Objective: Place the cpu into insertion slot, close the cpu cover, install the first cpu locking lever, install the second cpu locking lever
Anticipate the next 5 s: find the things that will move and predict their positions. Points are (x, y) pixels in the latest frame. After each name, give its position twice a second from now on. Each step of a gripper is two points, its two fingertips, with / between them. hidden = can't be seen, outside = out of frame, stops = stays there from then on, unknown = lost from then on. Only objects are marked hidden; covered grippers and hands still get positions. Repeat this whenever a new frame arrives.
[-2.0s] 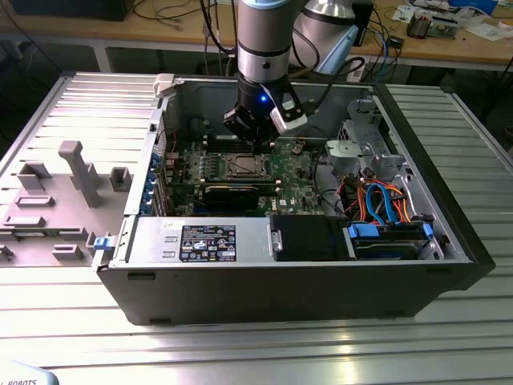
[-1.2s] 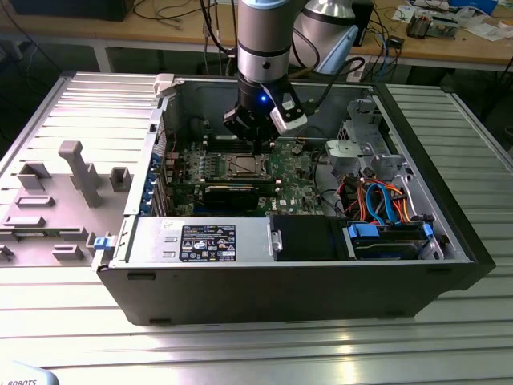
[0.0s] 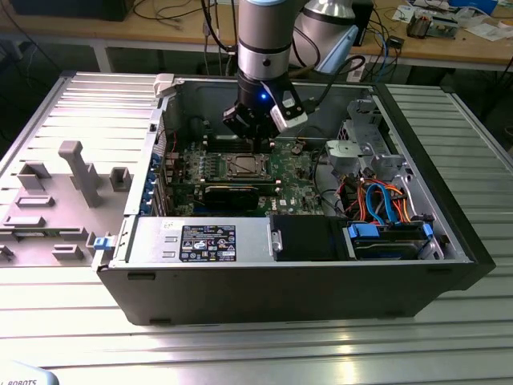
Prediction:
gripper: (255, 161)/(255, 161) (255, 162)/(255, 162) (255, 159)/(255, 159) (256, 163)/(255, 163) (256, 166)/(255, 166) (256, 166)/(255, 166) (256, 169)/(255, 169) (249, 171)/(249, 171) (246, 176)/(246, 176) (237, 181)/(236, 181) (232, 184)/(232, 184)

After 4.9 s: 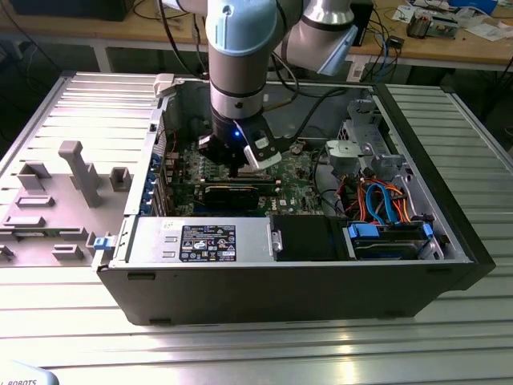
gripper: (233, 183)/(233, 183) (230, 186)/(230, 186) (228, 187)/(228, 187) (227, 187)/(227, 187) (226, 187)/(226, 187) stops

